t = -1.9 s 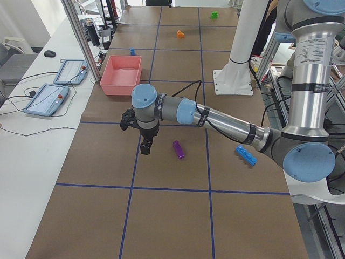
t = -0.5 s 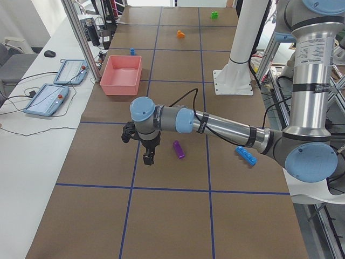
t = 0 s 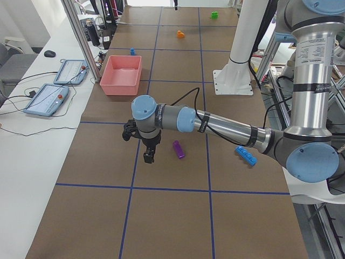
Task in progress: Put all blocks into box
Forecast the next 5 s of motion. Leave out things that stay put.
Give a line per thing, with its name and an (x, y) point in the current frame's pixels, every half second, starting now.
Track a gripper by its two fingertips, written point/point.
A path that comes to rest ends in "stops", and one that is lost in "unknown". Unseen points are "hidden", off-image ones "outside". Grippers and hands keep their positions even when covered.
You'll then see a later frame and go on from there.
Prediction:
orange block: (181, 35) (181, 35) (181, 35) (181, 35) (181, 35) (178, 34) (169, 32) (152, 39) (138, 48) (131, 58) (128, 66)
robot's left gripper: (152, 161)/(158, 144) (151, 159)/(158, 142) (152, 159)/(158, 142) (152, 159)/(158, 142) (152, 159)/(158, 142) (153, 155)/(158, 138) (157, 141)/(164, 127) (160, 140)/(172, 130) (164, 145)/(177, 138) (168, 145)/(182, 138) (171, 147)/(184, 140)
robot's right gripper: (177, 10)/(177, 7) (178, 21)/(175, 18) (179, 28)/(175, 24) (180, 34)/(176, 30) (181, 36)/(178, 31) (182, 35)/(181, 34) (172, 32)/(172, 30) (150, 38)/(151, 36) (134, 51)/(136, 49) (126, 61)/(129, 59) (125, 64)/(130, 61)

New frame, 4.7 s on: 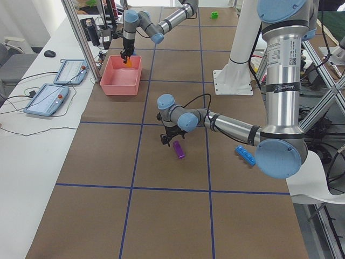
orange block: (128, 62) (128, 70) (127, 77) stops
purple block: (178, 149) (179, 148) (179, 147) (173, 132) (159, 108) (141, 88) (123, 70) (123, 77) (123, 83) stops
robot's left gripper: (169, 145)/(183, 138) (171, 148)/(184, 141) (173, 149)/(183, 144) (171, 135)/(176, 133) (154, 104)/(158, 101) (136, 76)/(139, 72) (120, 70)/(122, 66) (118, 67)/(121, 57) (127, 61)/(128, 50) (139, 75)/(142, 64) (157, 102)/(163, 91)
robot's right gripper: (126, 63)/(129, 62) (123, 60)/(129, 56) (124, 45)/(131, 41) (133, 35)/(138, 32) (151, 25)/(153, 22) (165, 17)/(166, 13) (180, 13)/(179, 9) (198, 12)/(196, 8) (214, 12)/(211, 8) (218, 13)/(216, 10) (218, 14)/(216, 10)

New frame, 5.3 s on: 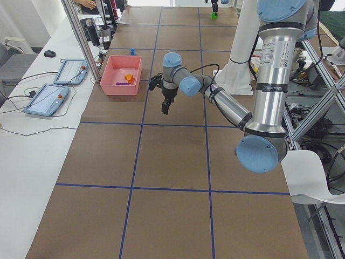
green block: (214, 15) (211, 15) (209, 16) (195, 13) (171, 12) (150, 18) (136, 33) (129, 45) (125, 56) (119, 65) (113, 72)
long blue block: hidden hidden (246, 155) (246, 155) (246, 155) (246, 155) (246, 155) (245, 153) (244, 149) (224, 133) (194, 109)
robot's left gripper: (165, 114)/(171, 103) (175, 131)/(182, 120) (192, 146)/(200, 135) (210, 151)/(219, 140) (224, 152)/(234, 142) (231, 153)/(241, 144) (236, 155)/(245, 146) (240, 154)/(243, 150) (238, 148)/(241, 145) (225, 133)/(228, 129) (186, 108)/(188, 104)
robot's right gripper: (218, 14)/(216, 11) (217, 15)/(215, 13) (212, 15)/(212, 14) (199, 13)/(199, 12) (169, 8)/(169, 7) (150, 18)/(151, 16) (136, 33)/(138, 32) (126, 46)/(128, 44) (122, 56)/(125, 55) (124, 63)/(128, 59) (124, 50)/(131, 46)

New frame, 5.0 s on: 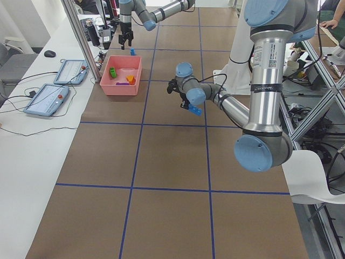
long blue block: (194, 109) (164, 93) (135, 77) (116, 70) (119, 79) hidden hidden hidden (120, 78) stops
small blue block: (132, 52) hidden hidden hidden hidden hidden (127, 44) (125, 50) (123, 59) (122, 72) (121, 74)
robot's left gripper: (186, 108)/(188, 104) (147, 82)/(149, 78) (118, 66)/(120, 62) (108, 65)/(110, 61) (107, 63)/(112, 53) (104, 69)/(109, 58) (100, 108)/(108, 96) (101, 148)/(111, 134) (119, 161)/(129, 146) (134, 164)/(142, 148) (137, 163)/(144, 147)
robot's right gripper: (124, 50)/(131, 46) (129, 42)/(134, 38) (131, 47)/(135, 42) (131, 52)/(135, 46) (132, 55)/(136, 49) (134, 54)/(136, 52) (128, 44)/(130, 43) (123, 46)/(125, 44) (124, 61)/(127, 60) (123, 58)/(131, 54) (137, 30)/(143, 27)

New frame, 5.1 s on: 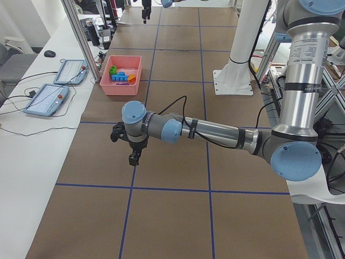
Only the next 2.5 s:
robot's right gripper: (144, 25)/(148, 21) (166, 10)/(166, 5) (174, 6)/(173, 2) stops

